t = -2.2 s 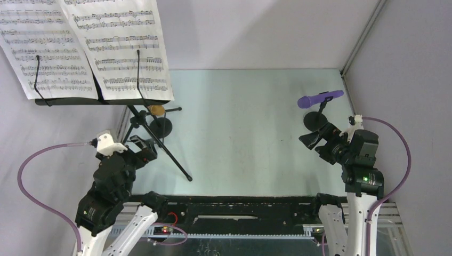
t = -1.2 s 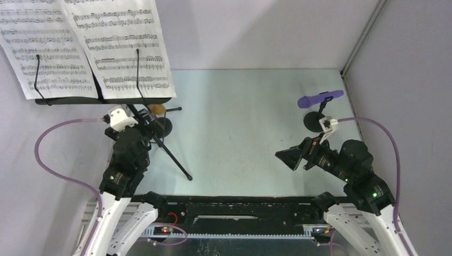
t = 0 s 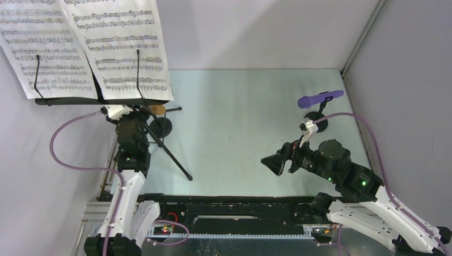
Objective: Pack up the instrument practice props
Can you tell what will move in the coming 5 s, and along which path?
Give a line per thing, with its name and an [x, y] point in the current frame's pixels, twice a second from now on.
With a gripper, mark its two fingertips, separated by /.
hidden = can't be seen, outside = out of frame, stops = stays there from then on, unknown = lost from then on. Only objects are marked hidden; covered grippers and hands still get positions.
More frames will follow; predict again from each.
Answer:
black tripod music stand: [102, 81] [100, 80] [98, 83] [97, 94] [113, 97] [131, 97] [155, 97] [191, 93] [215, 84] [218, 74] [228, 67]
sheet music page: [122, 47] [118, 46] [113, 48] [113, 59] [129, 64] [150, 66] [175, 66] [215, 61] [242, 51] [247, 40] [263, 33]
sheet music page: [45, 50] [43, 49] [40, 52] [40, 55] [61, 53] [85, 49] [114, 45] [150, 39] [171, 34] [171, 30] [183, 29]
robot's left gripper: [126, 107]/[139, 99] [127, 103]/[134, 99] [129, 106]/[132, 105] [134, 115]/[137, 114] [151, 120]/[154, 120] [157, 120]/[161, 120] [173, 113]/[177, 113] [207, 110]/[210, 111] [213, 93]/[217, 94] [221, 76]/[225, 75] [230, 73]/[234, 72]
robot's right gripper: [262, 160]/[276, 152] [263, 160]/[278, 152] [265, 159]/[280, 152] [265, 160]/[280, 153] [266, 161]/[281, 154] [267, 162]/[282, 155] [268, 162]/[284, 156] [270, 163]/[285, 156] [273, 163]/[289, 157] [275, 163]/[291, 158] [278, 164]/[295, 159]

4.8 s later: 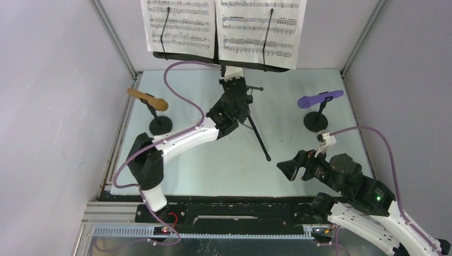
black tripod music stand: [226, 67] [233, 67] [237, 69] stops
sheet music page: [259, 33] [270, 32] [278, 33] stops
sheet music page: [180, 28] [190, 29] [195, 32] stops
robot's left gripper: [229, 71]/[233, 70] [232, 75]/[235, 74] [219, 80]/[239, 71] [216, 93]/[239, 88] [219, 107]/[242, 108] [200, 128]/[220, 129] [189, 127]/[209, 127] [178, 118]/[199, 120] [172, 96]/[194, 100] [179, 67]/[202, 78] [232, 45]/[251, 58]
robot's right gripper: [278, 164]/[294, 159] [278, 163]/[295, 159] [279, 162]/[295, 158] [296, 149]/[312, 150] [333, 130]/[339, 133] [353, 103]/[345, 103] [357, 99]/[345, 96] [353, 99]/[342, 94] [276, 95]/[297, 92] [290, 73]/[312, 68] [285, 58]/[301, 56]

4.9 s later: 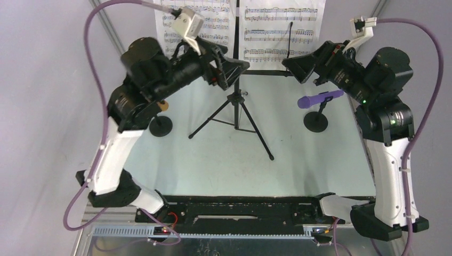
sheet music page: [280, 35] [280, 35] [280, 35] [281, 35] [281, 35] [282, 35] [281, 35] [261, 31] [236, 37] [233, 64] [242, 113]
robot's left gripper: [228, 47]/[248, 61] [234, 34]/[251, 43] [239, 30]/[255, 36] [245, 31]/[259, 37] [255, 35]/[260, 36] [257, 33]/[257, 33] [256, 31]/[256, 31] [242, 26]/[242, 26] [209, 29]/[209, 29] [208, 77]/[208, 77] [216, 127]/[216, 127]
robot's right gripper: [286, 60]/[302, 57] [285, 57]/[300, 55] [286, 56]/[300, 55] [284, 58]/[298, 58] [284, 55]/[297, 56] [283, 45]/[289, 48] [283, 41]/[284, 41] [288, 40]/[288, 40] [289, 37]/[293, 39] [297, 58]/[309, 57] [305, 101]/[319, 96]

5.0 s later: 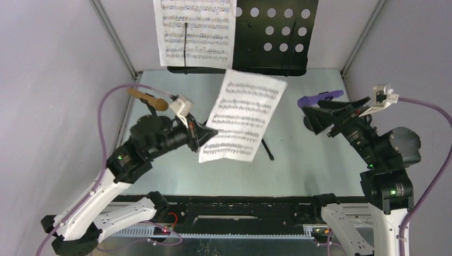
sheet music page: [243, 117] [239, 144] [236, 160] [231, 168] [229, 169] stops
robot's left gripper: [218, 131]/[218, 131] [228, 155]/[228, 155] [218, 170]/[218, 170] [214, 175]/[214, 175] [208, 175]/[213, 175] [201, 158]/[217, 158] [187, 139]/[203, 142] [161, 95]/[179, 101] [161, 45]/[182, 49] [179, 44]/[193, 46] [186, 45]/[195, 46]
robot's right gripper: [304, 104]/[319, 99] [303, 123]/[319, 121] [300, 127]/[316, 127] [301, 128]/[317, 128] [299, 130]/[315, 131] [300, 131]/[316, 132] [298, 130]/[314, 130] [285, 128]/[297, 124] [255, 118]/[270, 108] [246, 83]/[262, 76] [240, 62]/[256, 58]

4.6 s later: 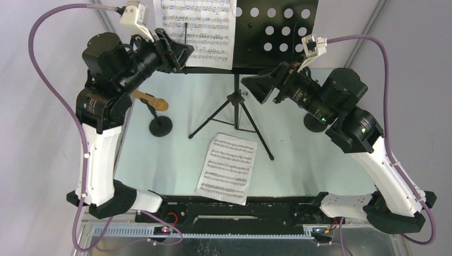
sheet music page: [196, 34] [196, 34] [197, 34] [197, 34] [197, 34] [195, 34] [193, 34] [231, 42] [252, 84] [241, 128] [234, 151]
robot's left gripper: [181, 45]/[192, 46] [185, 45]/[194, 46] [181, 45]/[196, 46] [189, 47]/[194, 48] [192, 48]/[194, 48] [193, 48]/[193, 48] [192, 48]/[192, 48] [187, 49]/[187, 49] [182, 49]/[189, 50] [160, 57]/[180, 60] [147, 78]/[168, 82]
robot's right gripper: [244, 79]/[260, 72] [237, 57]/[252, 55] [229, 48]/[241, 49] [231, 45]/[241, 46] [228, 41]/[238, 44] [220, 40]/[227, 41] [218, 37]/[218, 37] [248, 61]/[248, 61] [275, 113]/[275, 113] [255, 151]/[255, 151] [242, 171]/[242, 171]

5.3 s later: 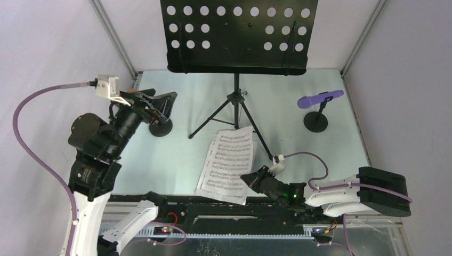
robot's left gripper: [156, 88]/[176, 90] [154, 101]/[173, 103] [156, 106]/[176, 108] [157, 109]/[176, 111] [158, 111]/[176, 113] [158, 112]/[177, 113] [155, 122]/[176, 122] [166, 123]/[185, 122] [191, 102]/[208, 104] [221, 92]/[235, 102] [232, 79]/[241, 91]
robot's right gripper: [242, 176]/[242, 176] [240, 177]/[240, 177] [241, 181]/[241, 181] [240, 181]/[240, 181] [241, 185]/[241, 185] [239, 174]/[248, 178] [252, 174]/[265, 177] [262, 163]/[275, 162] [257, 149]/[268, 150] [258, 148]/[268, 149] [260, 151]/[270, 152]

